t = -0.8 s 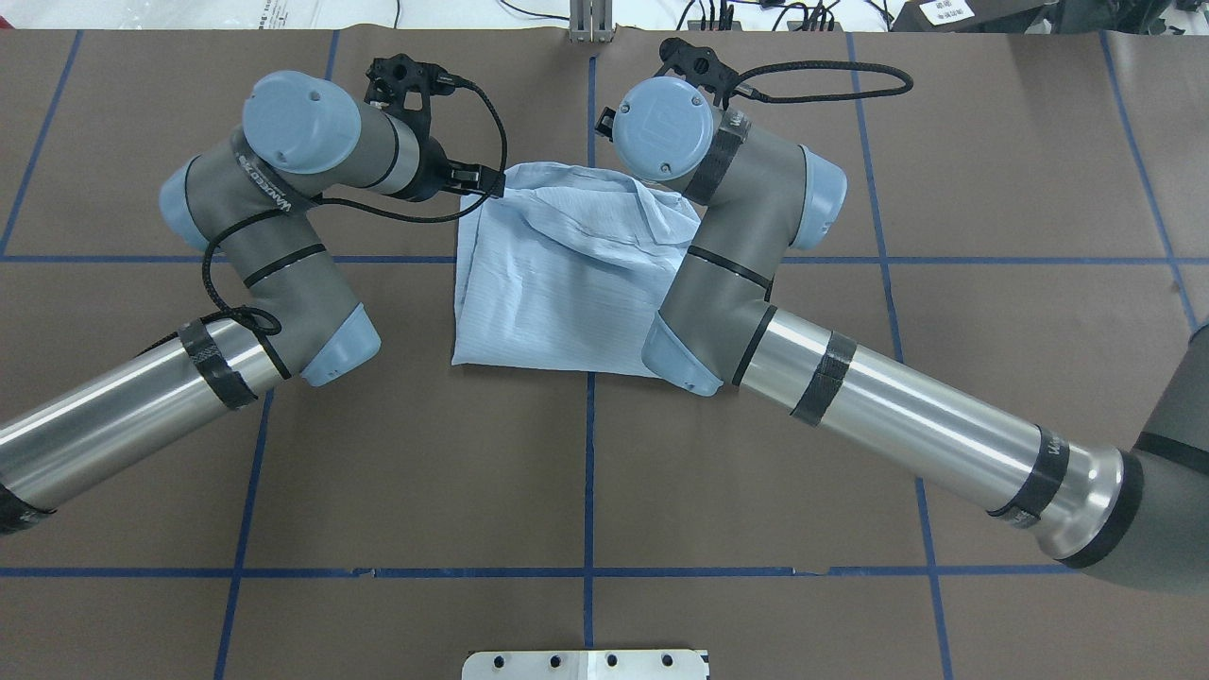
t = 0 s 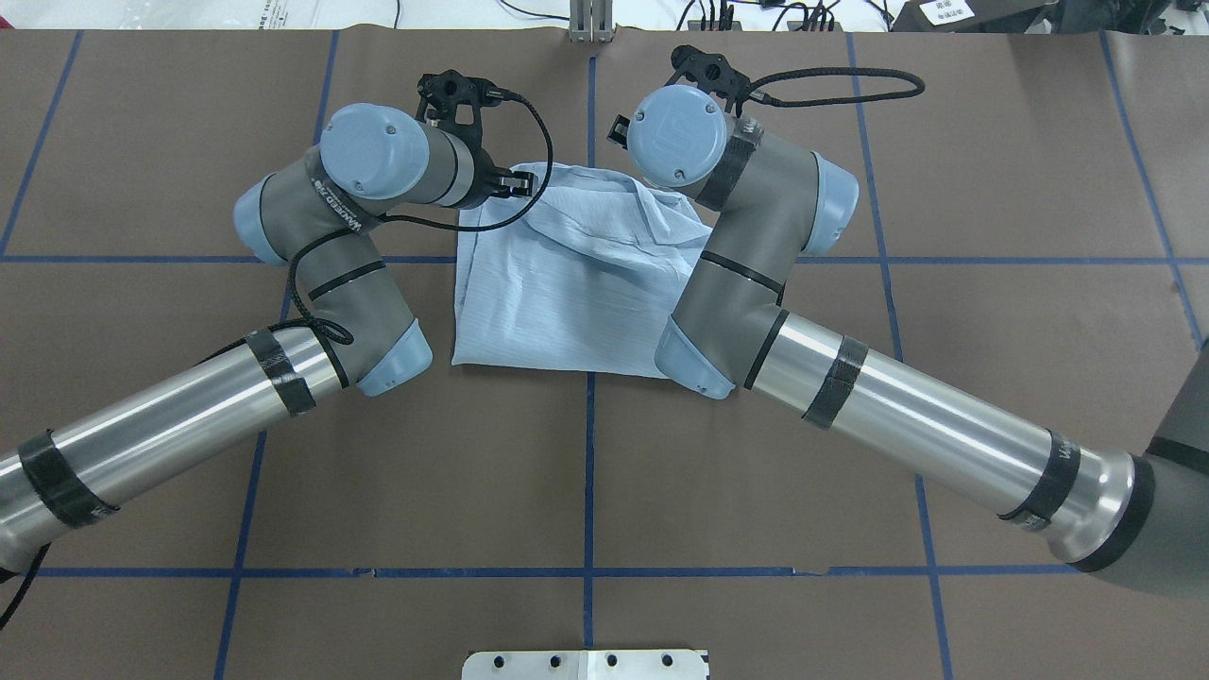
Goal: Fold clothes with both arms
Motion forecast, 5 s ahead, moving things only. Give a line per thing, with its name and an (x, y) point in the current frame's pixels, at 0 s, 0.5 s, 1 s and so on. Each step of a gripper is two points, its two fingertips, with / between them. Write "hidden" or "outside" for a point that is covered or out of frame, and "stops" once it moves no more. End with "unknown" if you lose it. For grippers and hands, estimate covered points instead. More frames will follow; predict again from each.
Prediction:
robot's left gripper: (484, 184)/(529, 189) (515, 194)/(515, 194) (505, 173)/(505, 173) (499, 156)/(500, 156) (487, 143)/(518, 146) (348, 116)/(413, 139) (120, 77)/(187, 124) outside outside outside outside
robot's right gripper: (636, 147)/(696, 179) (639, 149)/(698, 180) (639, 150)/(698, 181) (640, 151)/(699, 183) (641, 149)/(701, 180) (725, 139)/(791, 160) (989, 136)/(1061, 137) outside outside outside outside

